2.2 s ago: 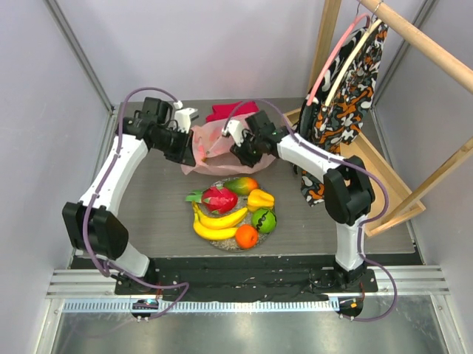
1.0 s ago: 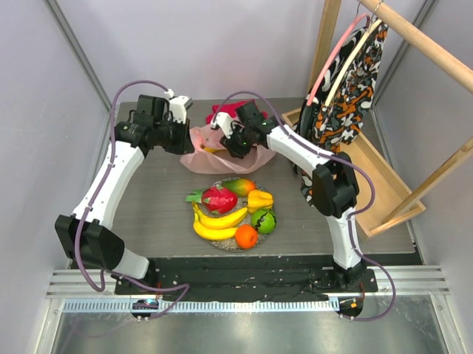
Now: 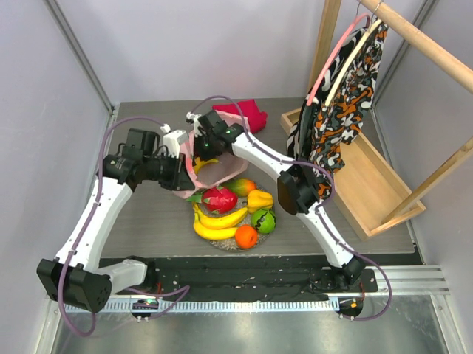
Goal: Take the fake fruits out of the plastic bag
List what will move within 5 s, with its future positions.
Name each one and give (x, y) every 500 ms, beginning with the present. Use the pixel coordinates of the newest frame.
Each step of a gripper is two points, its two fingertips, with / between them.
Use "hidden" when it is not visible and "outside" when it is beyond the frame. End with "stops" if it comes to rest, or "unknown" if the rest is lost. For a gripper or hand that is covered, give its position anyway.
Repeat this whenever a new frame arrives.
pink plastic bag: (213, 155) (208, 157) (205, 158) (205, 155) (203, 152) (203, 149) (203, 149) (202, 155) (195, 163) (190, 167) (192, 164)
single yellow banana: (206, 163) hidden hidden (208, 161) (223, 195) (232, 222) (233, 221) stops
dark red grape bunch: hidden hidden hidden (200, 146) (206, 146) (208, 146) (207, 147) (205, 150) (206, 153) (208, 155) (211, 154)
robot's left gripper: (194, 187)/(195, 187) (197, 190)/(197, 190) (193, 185)/(193, 185) (184, 167)/(184, 167) (182, 158)/(183, 158) (176, 156)/(176, 156) (175, 160)/(175, 160) (168, 190)/(169, 190) (145, 192)/(158, 201) (180, 165)/(191, 174) (197, 169)/(206, 176)
robot's right gripper: (185, 167)/(203, 159) (172, 185)/(191, 181) (189, 179)/(196, 176) (216, 164)/(220, 158) (244, 212)/(242, 204) (257, 223)/(252, 215) (255, 213)/(247, 185) (214, 161)/(225, 136) (213, 138)/(230, 108) (215, 150)/(229, 122) (240, 119)/(241, 118)

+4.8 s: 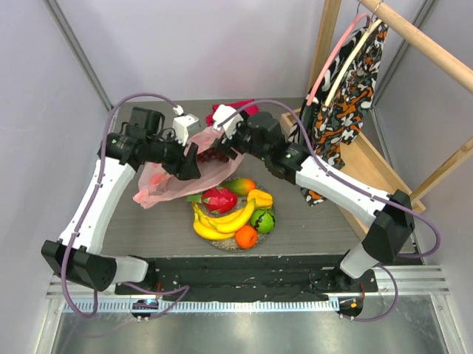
pink plastic bag: (189, 167) (195, 160) (197, 159) (196, 160) (193, 162) (193, 163) (189, 168) (185, 171) (187, 169) (188, 171) (184, 174)
yellow lemon: hidden (169, 162) (168, 164) (167, 161) (166, 161) hidden (177, 169) (179, 181) (179, 181) hidden hidden
dark red grape bunch: (210, 155) (213, 152) (209, 153) (206, 153) (200, 155) hidden hidden (194, 168) (199, 165) hidden hidden
robot's left gripper: (191, 166)/(201, 175) (197, 162)/(205, 168) (206, 158)/(218, 170) (186, 152)/(202, 163) (160, 156)/(179, 167) (170, 159)/(177, 163) (164, 169)/(165, 170) (175, 171)/(186, 178) (180, 167)/(195, 176) (181, 171)/(196, 180) (171, 186)/(187, 196)
robot's right gripper: (222, 141)/(235, 121) (231, 127)/(231, 126) (229, 144)/(229, 144) (230, 146)/(230, 146) (220, 177)/(220, 176) (222, 178)/(222, 178) (224, 175)/(224, 175) (221, 180)/(221, 180) stops

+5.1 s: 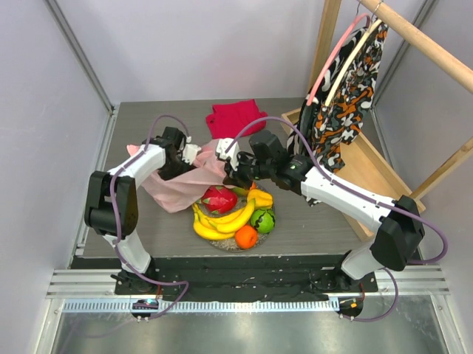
pink plastic bag: (183, 174) (184, 166) (190, 164) (197, 162) (195, 162) (194, 162) (196, 164) (197, 164) (196, 161) (195, 159) (192, 156)
yellow lemon: hidden (195, 151) (210, 165) (229, 182) (240, 186) (244, 186) stops
robot's left gripper: (170, 184)/(186, 193) (182, 165)/(192, 171) (193, 135)/(203, 143) (222, 182)/(228, 194) (235, 183)/(244, 191) (233, 184)/(246, 193) (225, 146)/(240, 158) (212, 149)/(225, 157) (205, 146)/(220, 154) (207, 150)/(217, 153) (197, 141)/(210, 149)
robot's right gripper: (224, 181)/(224, 181) (225, 178)/(225, 178) (235, 143)/(236, 143) (238, 138)/(238, 138) (240, 139)/(240, 138) (242, 137)/(242, 137) (240, 138)/(240, 138) (244, 142)/(244, 142) (244, 150)/(245, 150) (243, 148)/(243, 148) (239, 144)/(239, 144)

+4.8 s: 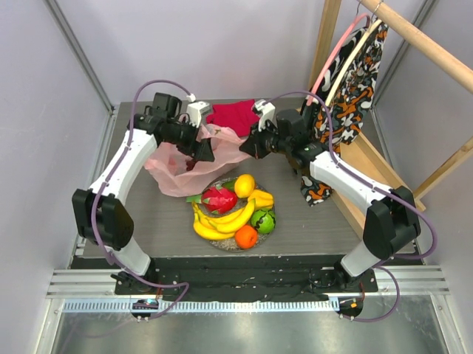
pink plastic bag: (194, 161) (190, 146) (188, 142) (190, 144) (189, 145) (190, 146) (190, 149) (192, 149) (191, 150) (189, 152) (188, 158)
dark red grape bunch: (192, 163) hidden hidden hidden hidden hidden hidden hidden hidden (203, 136) (205, 138)
robot's left gripper: (200, 151)/(214, 158) (195, 141)/(208, 154) (194, 129)/(205, 139) (205, 115)/(214, 122) (205, 133)/(205, 133) (203, 144)/(204, 144) (204, 159)/(210, 166) (204, 165)/(212, 176) (206, 170)/(207, 170) (204, 136)/(205, 137) (203, 139)/(203, 139)
robot's right gripper: (242, 147)/(242, 147) (229, 129)/(229, 129) (227, 129)/(227, 129) (228, 130)/(228, 130) (229, 131)/(229, 131) (230, 133)/(230, 133) (230, 134)/(230, 133) (230, 135)/(230, 135) (230, 135)/(230, 135) (231, 134)/(231, 134) (235, 143)/(235, 143)

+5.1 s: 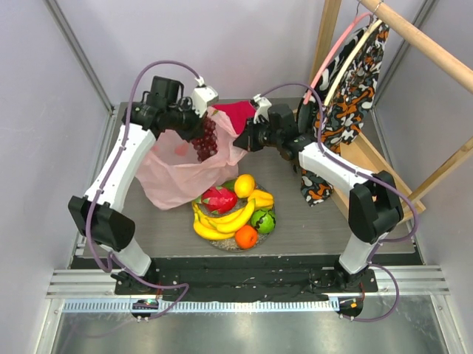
pink plastic bag: (188, 159) (181, 148) (177, 131) (177, 133) (178, 137) (180, 141) stops
single yellow banana: (236, 220) (236, 220) (235, 220) (233, 224) (229, 238) (223, 256) (221, 263) (221, 262) (217, 258) (206, 249) (217, 206)
dark red grape bunch: (205, 139) (212, 120) (226, 167) (228, 196) (231, 209) (234, 217) stops
robot's left gripper: (203, 133)/(203, 134) (206, 98)/(206, 99) (225, 171)/(225, 172) (226, 195)/(226, 195) (228, 185)/(236, 198) (220, 172)/(231, 193) (168, 150)/(192, 163) (133, 166)/(162, 170) (132, 173)/(160, 175) (138, 166)/(164, 168) (142, 152)/(166, 150)
robot's right gripper: (235, 144)/(235, 143) (221, 114)/(221, 114) (220, 104)/(234, 98) (227, 109)/(241, 102) (227, 112)/(241, 105) (227, 117)/(241, 109) (209, 222)/(210, 200) (206, 274)/(200, 253) (199, 270)/(197, 260) (184, 254)/(183, 250) (196, 197)/(197, 194)

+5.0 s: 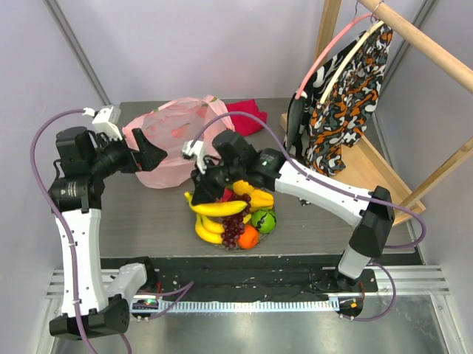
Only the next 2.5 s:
single yellow banana: (217, 206) (231, 197) (240, 196) (239, 191) (241, 190) (243, 189)
robot's left gripper: (142, 152)/(166, 151) (145, 148)/(167, 145) (146, 149)/(168, 145) (147, 148)/(168, 145) (144, 148)/(167, 144) (107, 158)/(136, 151)
robot's right gripper: (193, 201)/(195, 197) (210, 188)/(212, 186) (220, 189)/(222, 188) (216, 186)/(225, 184) (214, 171)/(228, 165) (258, 154)/(283, 145)

